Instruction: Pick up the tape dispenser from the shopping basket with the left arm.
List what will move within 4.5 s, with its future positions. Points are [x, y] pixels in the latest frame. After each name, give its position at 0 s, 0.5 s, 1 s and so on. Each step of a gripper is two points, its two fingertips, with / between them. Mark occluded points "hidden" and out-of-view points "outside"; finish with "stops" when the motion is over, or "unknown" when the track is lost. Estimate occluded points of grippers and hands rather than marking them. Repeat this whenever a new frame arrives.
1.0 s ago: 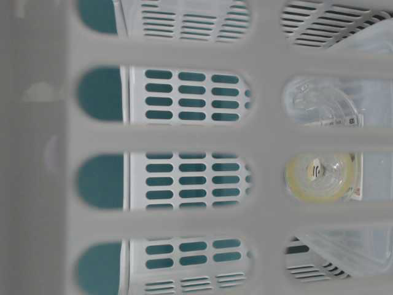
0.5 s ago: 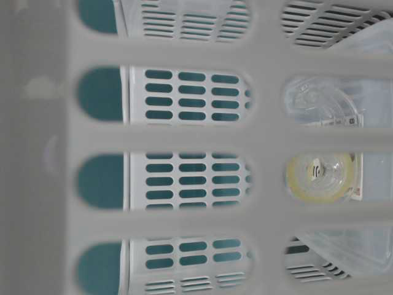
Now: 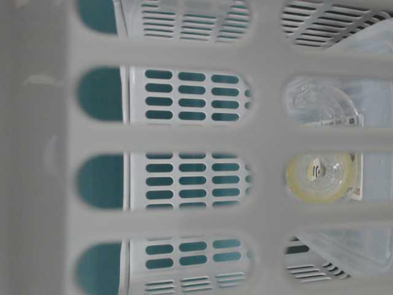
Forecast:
clear tape dispenser with yellowish roll: [322, 143] [322, 143] [321, 143] [167, 157] hidden hidden hidden hidden hidden hidden
black robot gripper: outside [223, 165]/[218, 151] [359, 183]/[344, 176] [184, 195]/[173, 188] outside outside outside outside outside outside

